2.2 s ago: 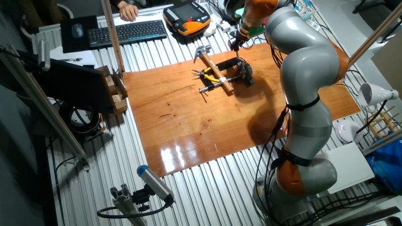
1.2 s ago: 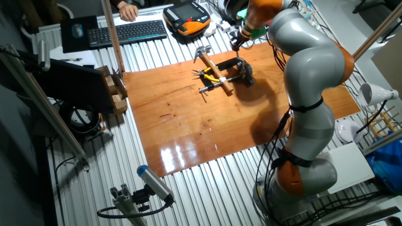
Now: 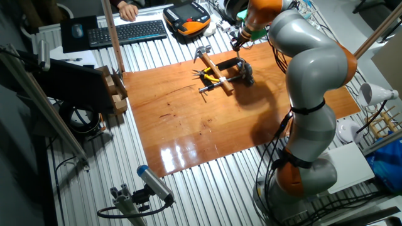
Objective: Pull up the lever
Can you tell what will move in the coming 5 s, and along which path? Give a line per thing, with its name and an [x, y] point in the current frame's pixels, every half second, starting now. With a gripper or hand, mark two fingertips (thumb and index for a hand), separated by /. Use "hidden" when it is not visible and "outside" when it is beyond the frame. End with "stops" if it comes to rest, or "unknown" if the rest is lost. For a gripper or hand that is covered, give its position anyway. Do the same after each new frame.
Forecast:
gripper: [233, 49]/[238, 47] [235, 50]/[240, 48] [239, 53]/[242, 51] [245, 49]/[245, 49] [248, 42]/[248, 42] [246, 38]/[246, 38] [242, 36]/[242, 36] [240, 36]/[240, 36] stops

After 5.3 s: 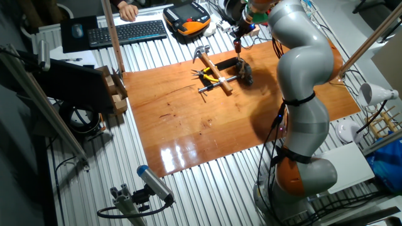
toggle clamp lever with red and black handle: [238, 51] [238, 51] [238, 51] [238, 52] [239, 53] [239, 54] [240, 55] [242, 56] [243, 57] [244, 59] [245, 60]
gripper: [236, 39]/[236, 39] [236, 39]/[236, 39] [237, 39]/[237, 39] [237, 40]/[237, 40] [237, 41]/[237, 41] [237, 43]/[237, 43] [237, 45]/[237, 45] [239, 46]/[239, 46] [239, 49]/[239, 49] [242, 51]/[242, 51] [244, 53]/[244, 53]

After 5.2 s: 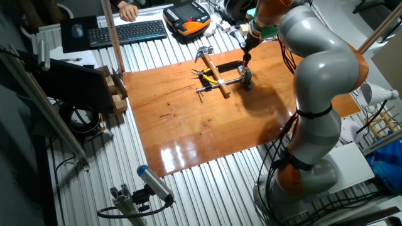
toggle clamp lever with red and black handle: [246, 61] [247, 62] [247, 63] [247, 63] [247, 63] [247, 64] [248, 66] [250, 69] [251, 73] [252, 76] [252, 78]
gripper: [244, 54]/[244, 54] [246, 57]/[246, 57] [246, 58]/[246, 58] [246, 58]/[246, 58] [246, 58]/[246, 58] [246, 58]/[246, 58] [246, 60]/[246, 60] [247, 66]/[247, 66] [249, 69]/[249, 69] [250, 71]/[250, 71] [250, 73]/[250, 73]

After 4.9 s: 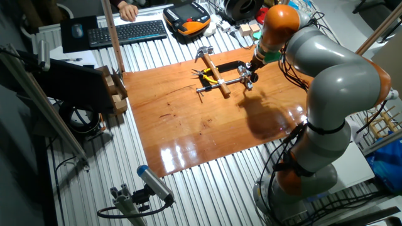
human hand: [122, 18]/[129, 20] [122, 18]/[129, 20] [122, 18]/[129, 20] [122, 18]/[129, 20] [122, 18]/[129, 20] [122, 18]/[129, 20] [122, 18]/[129, 20] [122, 16]/[129, 19] [125, 17]/[132, 19] [133, 22]/[139, 24] [138, 25]/[143, 28]
gripper: [250, 72]/[250, 72] [251, 74]/[251, 74] [251, 76]/[251, 76] [252, 72]/[252, 72] [254, 71]/[254, 71] [258, 66]/[258, 66] stops

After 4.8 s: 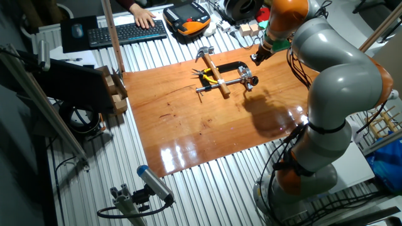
human hand: [138, 25]/[143, 28] [138, 25]/[143, 28] [138, 25]/[143, 28] [138, 25]/[144, 27] [138, 25]/[145, 26] [138, 25]/[146, 25] [139, 24]/[149, 26] stops

